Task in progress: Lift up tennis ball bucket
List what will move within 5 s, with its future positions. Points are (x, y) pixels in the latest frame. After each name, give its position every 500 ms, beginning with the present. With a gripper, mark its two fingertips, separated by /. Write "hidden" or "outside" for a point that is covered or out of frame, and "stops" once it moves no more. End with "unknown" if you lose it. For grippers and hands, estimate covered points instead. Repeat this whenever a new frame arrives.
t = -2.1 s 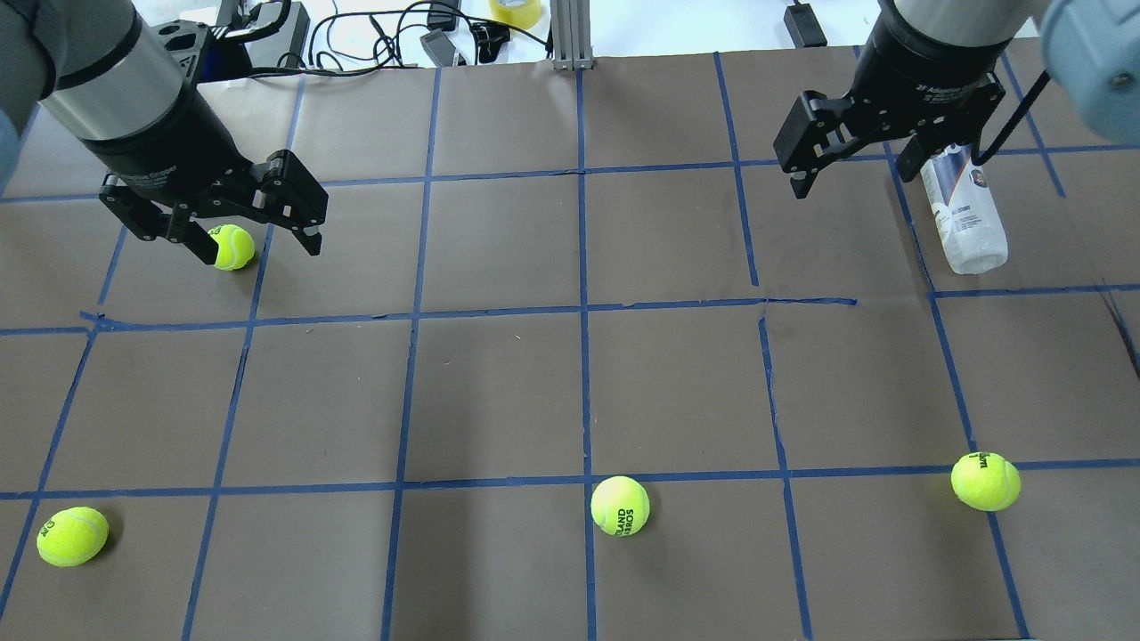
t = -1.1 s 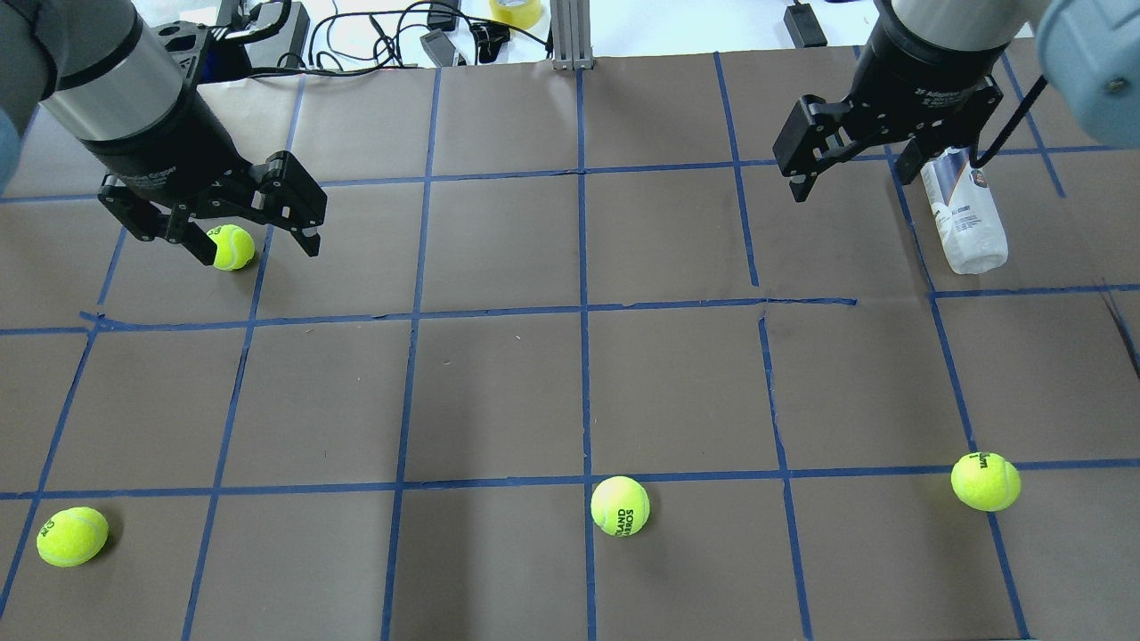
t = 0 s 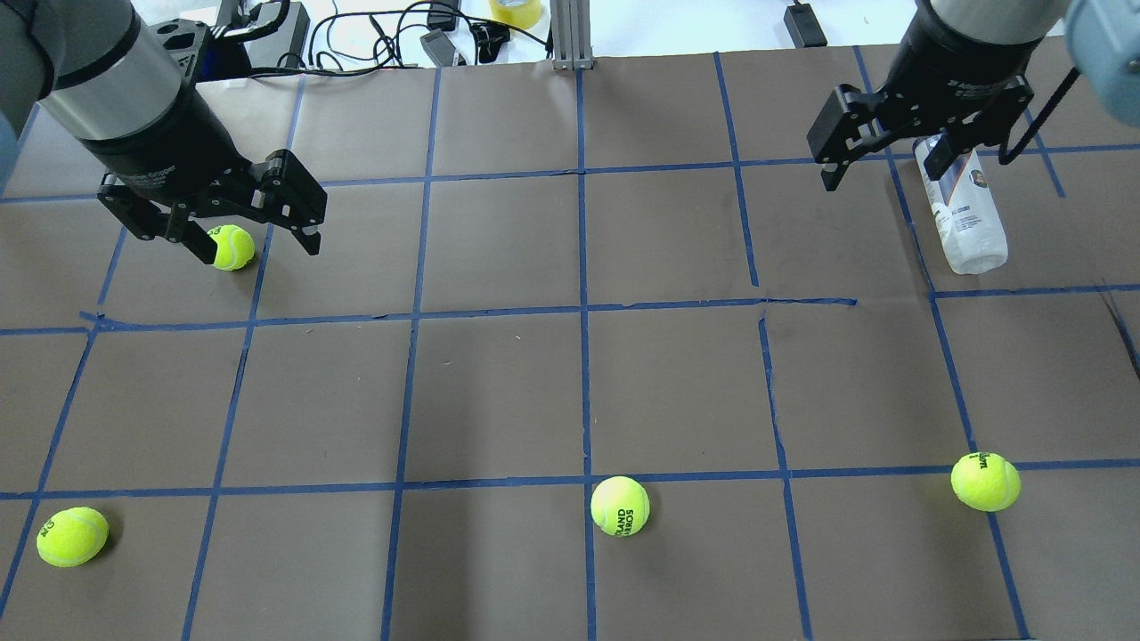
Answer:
white and navy tennis ball can: (962, 198) (962, 198) (962, 198) (958, 199) (948, 201) (948, 201) (948, 201) (939, 173) (849, 172) (718, 190) (594, 209)
robot's right gripper: (832, 181)/(927, 172) (927, 146)/(1011, 140) (949, 159)/(1020, 154) (924, 180)/(987, 177) (915, 195)/(975, 192) (910, 206)/(969, 204) (912, 208)/(964, 206) (921, 186)/(952, 183) (782, 170)/(811, 159) (640, 212)/(662, 188) (573, 239)/(578, 208)

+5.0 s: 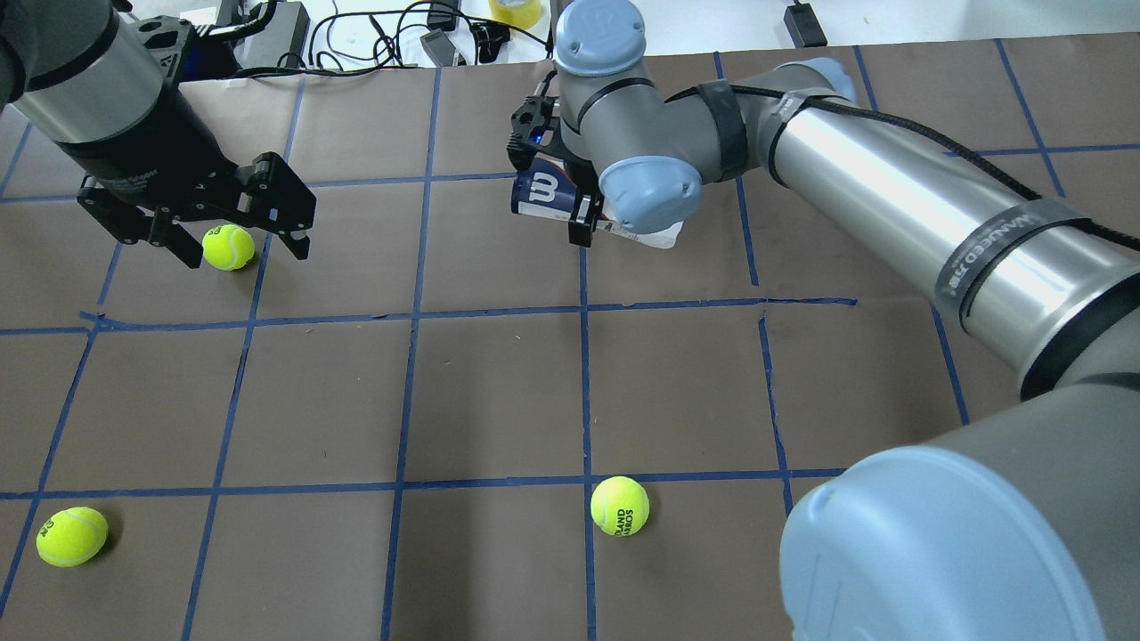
white and navy tennis ball can: (597, 207) (560, 241) (525, 273) stops
robot's left gripper: (204, 260)/(302, 251) (204, 260)/(302, 252) (205, 261)/(303, 253) (205, 261)/(303, 253) (208, 260)/(305, 251) (208, 260)/(303, 250) (270, 252)/(352, 238) (357, 248)/(422, 226) (380, 260)/(437, 243) (402, 262)/(453, 250) (419, 264)/(467, 250)
robot's right gripper: (577, 236)/(584, 206) (534, 275)/(534, 242) (528, 295)/(528, 258) (525, 296)/(529, 240) (548, 245)/(567, 189) (655, 180)/(691, 127) (716, 147)/(775, 98) (745, 134)/(820, 93) (757, 132)/(833, 94) (765, 131)/(842, 94) (767, 133)/(844, 97)

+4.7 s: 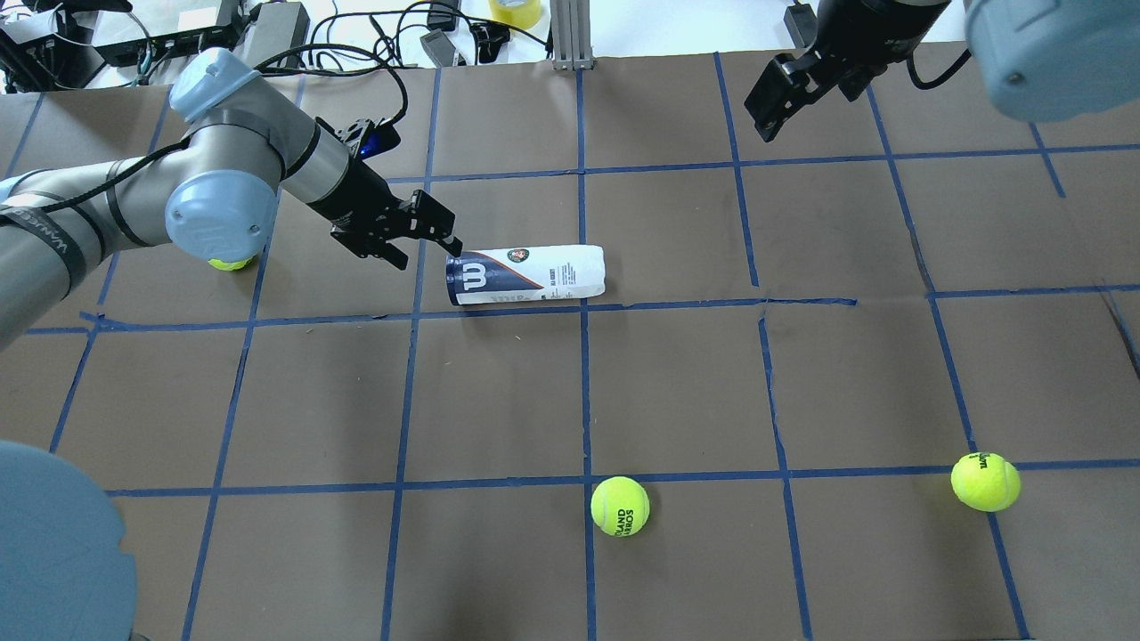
white and navy tennis ball can: (525, 276) (525, 276) (525, 276) (525, 276) (527, 275) (529, 266) (494, 237) (457, 204) (453, 182) (453, 167) (463, 181)
robot's left gripper: (408, 264)/(458, 251) (426, 265)/(472, 250) (438, 263)/(482, 247) (448, 265)/(491, 245) (460, 269)/(495, 248) (474, 256)/(485, 249) (454, 204)/(462, 198) (439, 158)/(439, 158) (427, 129)/(427, 129) (458, 128)/(458, 128) (472, 150)/(472, 150)

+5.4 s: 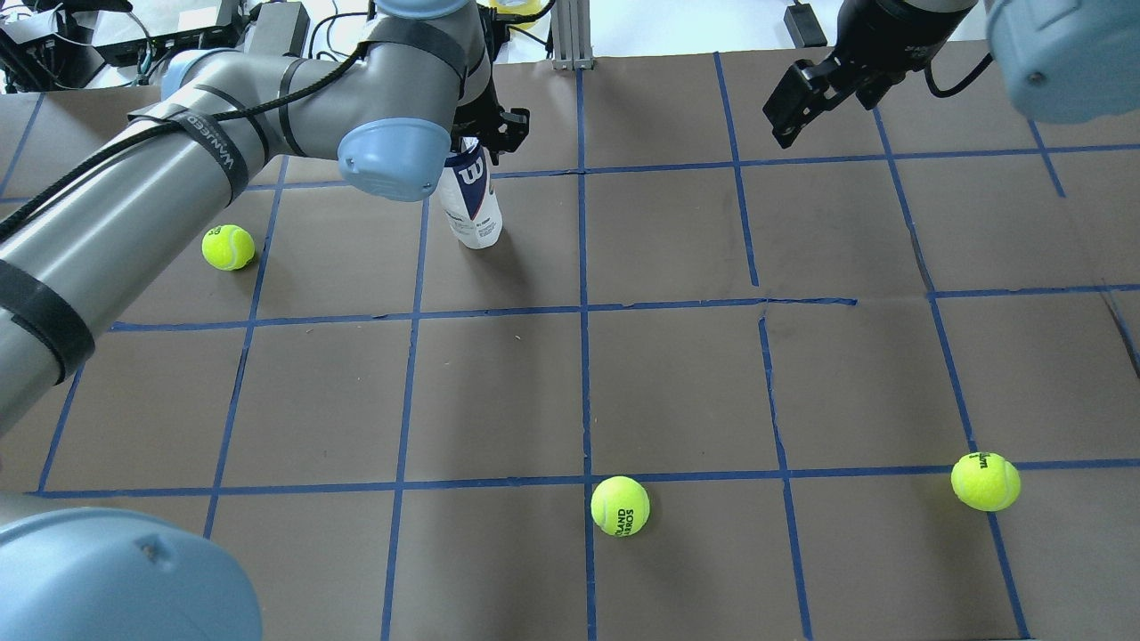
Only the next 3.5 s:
robot's left gripper: (468, 157)/(486, 157) (442, 151)/(511, 152) (391, 132)/(472, 133) (271, 138)/(359, 138) (216, 193)/(306, 195) (221, 227)/(311, 224) stops
robot's right gripper: (783, 138)/(860, 103) (783, 138)/(860, 103) (782, 138)/(859, 103) (783, 138)/(860, 103) (783, 138)/(860, 103) (783, 137)/(860, 103) (787, 145)/(876, 126) (813, 178)/(915, 172)

